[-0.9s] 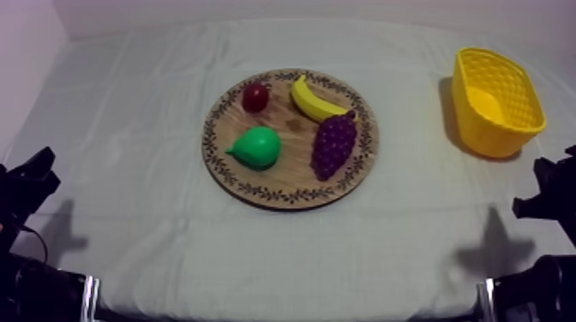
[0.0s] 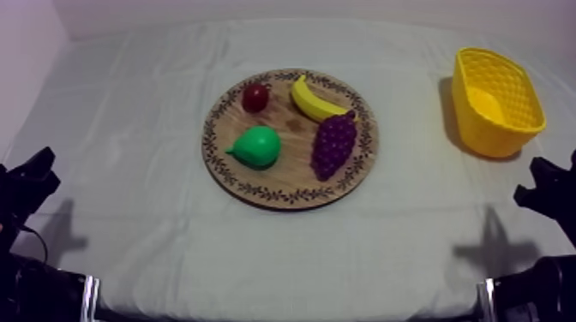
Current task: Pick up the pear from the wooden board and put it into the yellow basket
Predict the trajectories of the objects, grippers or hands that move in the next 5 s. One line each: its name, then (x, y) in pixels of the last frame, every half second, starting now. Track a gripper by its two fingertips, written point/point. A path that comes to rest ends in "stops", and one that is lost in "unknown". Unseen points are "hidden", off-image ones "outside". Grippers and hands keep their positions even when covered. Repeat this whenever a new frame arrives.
right gripper: (535, 160)/(517, 195) (547, 124)/(534, 160) (560, 88)/(551, 124) (572, 30)/(562, 49) outside (435, 3)/(458, 11) (355, 22)/(379, 45) (321, 48)/(308, 84) (296, 88)/(289, 124) (271, 128)/(270, 164) (256, 138)/(256, 174)

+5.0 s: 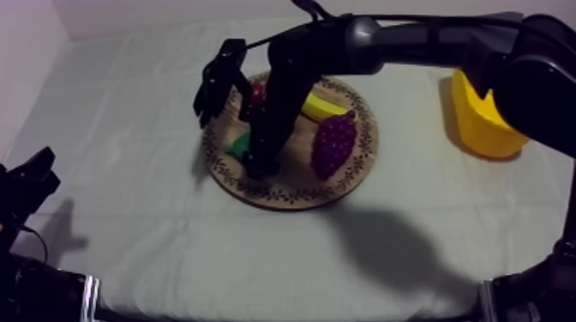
green pear: (256, 148) (256, 150) (275, 115) (358, 78) (441, 40) (493, 56) (493, 116) (486, 122) stops
right gripper: (256, 138)/(256, 174) (256, 139)/(257, 167) (282, 102)/(284, 135) (356, 68)/(367, 92) (431, 35)/(450, 48) (487, 38)/(513, 45) (502, 67)/(536, 76) (509, 57)/(546, 74) (543, 69)/(563, 101) (569, 87)/(574, 132) (559, 125)/(557, 172)

